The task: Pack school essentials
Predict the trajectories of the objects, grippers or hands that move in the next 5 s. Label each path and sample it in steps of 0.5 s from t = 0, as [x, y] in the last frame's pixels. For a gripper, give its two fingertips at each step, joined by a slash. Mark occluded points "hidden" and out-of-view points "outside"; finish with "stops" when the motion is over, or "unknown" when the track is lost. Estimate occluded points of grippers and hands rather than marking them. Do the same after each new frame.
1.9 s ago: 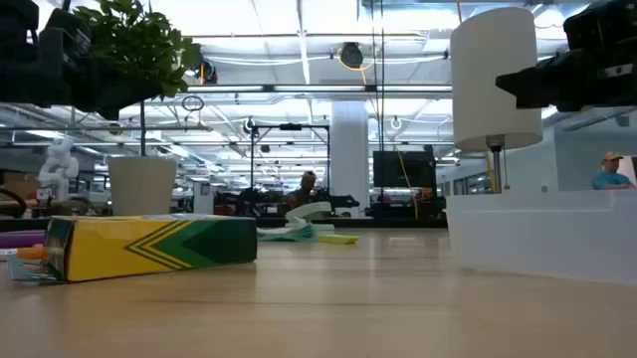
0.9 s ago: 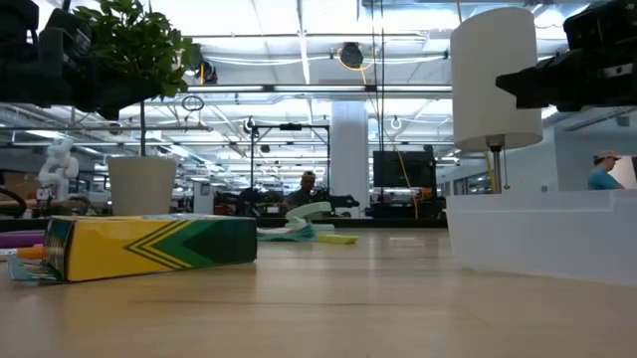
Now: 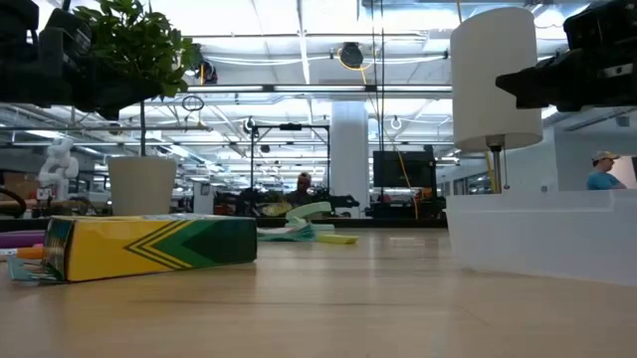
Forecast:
robot's left gripper: [166, 89]/[165, 88] [166, 89]/[165, 88] [166, 89]/[165, 88] [166, 89]/[165, 88] [166, 89]/[165, 87] [166, 89]/[165, 88] [166, 89]/[165, 88] [166, 89]/[165, 88] [158, 31]/[156, 28] outside outside
robot's right gripper: [496, 116]/[496, 116] [496, 116]/[496, 116] [496, 116]/[496, 116] [496, 116]/[496, 116] [496, 116]/[496, 116] [495, 99]/[495, 99] [484, 42]/[484, 42] outside outside outside outside

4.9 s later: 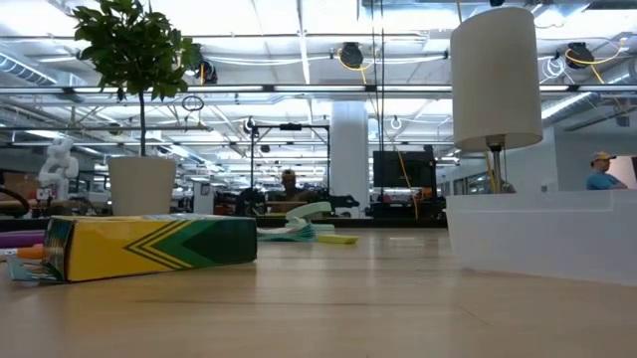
black pen: hidden hidden hidden hidden hidden hidden hidden hidden hidden [167, 211] [198, 150]
robot's left gripper: outside [199, 64]/[199, 60] [151, 152]/[157, 150] [156, 184]/[173, 184] [157, 207]/[170, 212] [154, 227]/[167, 231] [156, 237]/[169, 241] [155, 238]/[168, 241] [156, 239]/[165, 242] [163, 238]/[167, 239] [221, 148]/[224, 147]
robot's right gripper: outside [454, 43]/[454, 43] [451, 82]/[451, 82] [448, 78]/[448, 78] stops

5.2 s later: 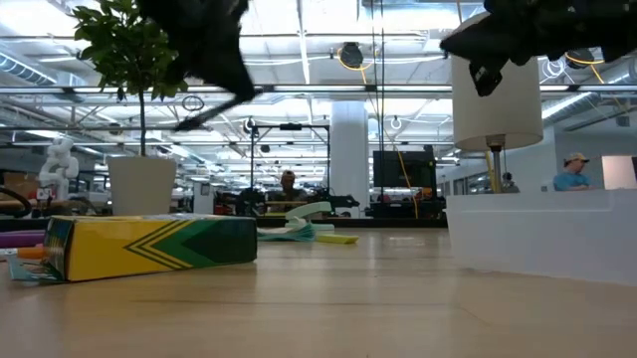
black pen: [219, 109] [308, 12] [357, 3] [380, 3] hidden hidden hidden [406, 33] [463, 50] [559, 79] [603, 126]
robot's left gripper: [257, 94]/[260, 92] outside outside outside outside outside outside outside outside outside outside
robot's right gripper: [439, 57]/[439, 57] [427, 57]/[426, 59] [433, 22]/[412, 51] [395, 2]/[370, 39] outside/[370, 22] [385, 4]/[382, 8] [385, 26]/[382, 31] [406, 91]/[403, 96] [524, 95]/[520, 101] outside outside

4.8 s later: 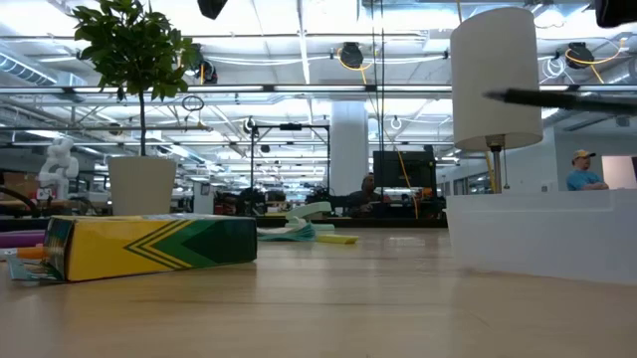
black pen: [598, 103] [611, 159] [612, 162] hidden hidden hidden hidden hidden hidden hidden hidden
robot's left gripper: outside outside outside outside outside [217, 76]/[221, 57] [156, 179]/[169, 178] [121, 207]/[135, 212] [107, 219]/[119, 229] [102, 231]/[115, 243] [98, 243]/[111, 254]
robot's right gripper: outside outside outside outside outside outside [616, 109]/[596, 120] [566, 95]/[549, 105] [470, 70]/[460, 79] stops

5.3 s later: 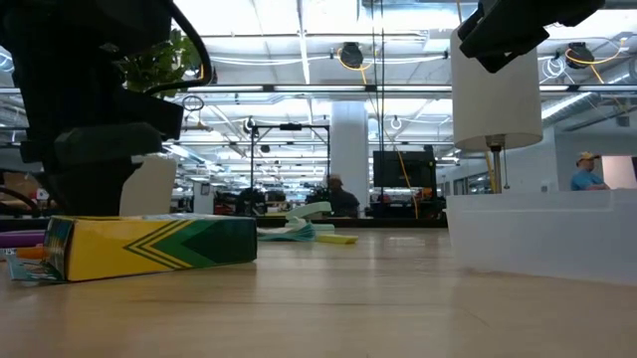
pink marker pen: hidden hidden hidden hidden hidden [282, 44] [314, 63] [328, 72] [333, 76] stops
robot's left gripper: [103, 248]/[110, 253] [113, 249]/[115, 250] [124, 232]/[125, 233] [160, 175]/[161, 174] [226, 81]/[227, 79] [242, 68]/[243, 65] [274, 74]/[275, 72] [299, 81]/[299, 80] [295, 84]/[295, 83] [288, 88]/[288, 87] [285, 89]/[285, 89]
robot's right gripper: [471, 69]/[461, 78] [471, 69]/[461, 78] [470, 69]/[461, 78] [466, 67]/[456, 76] outside/[399, 8] outside outside/[406, 10] [430, 9]/[416, 32] [406, 27]/[397, 48] [401, 66]/[390, 86] [400, 97]/[393, 108]

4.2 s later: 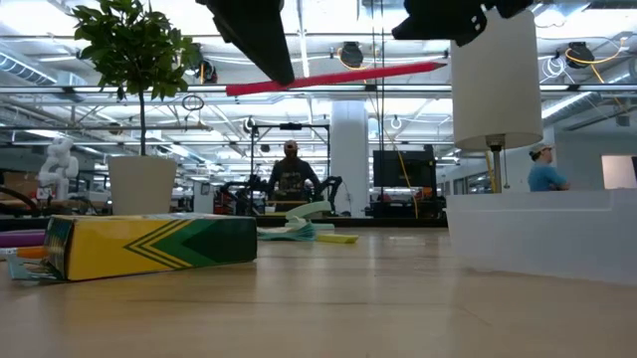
pink marker pen: [334, 78] [334, 79] [333, 81] [332, 83] [367, 107] [462, 113] [566, 101] [604, 127] [611, 181] [602, 180] [605, 266]
robot's left gripper: [289, 88]/[289, 86] [287, 89]/[287, 88] [285, 89]/[285, 88] [285, 90]/[285, 89] [289, 80]/[295, 70] [282, 43]/[286, 27] [282, 44]/[293, 25] [290, 34]/[301, 13] stops
robot's right gripper: [403, 36]/[394, 57] [398, 84]/[389, 100] [401, 100]/[395, 109] [399, 103]/[398, 105] [419, 119]/[418, 121] [532, 103]/[529, 106] outside outside outside outside outside

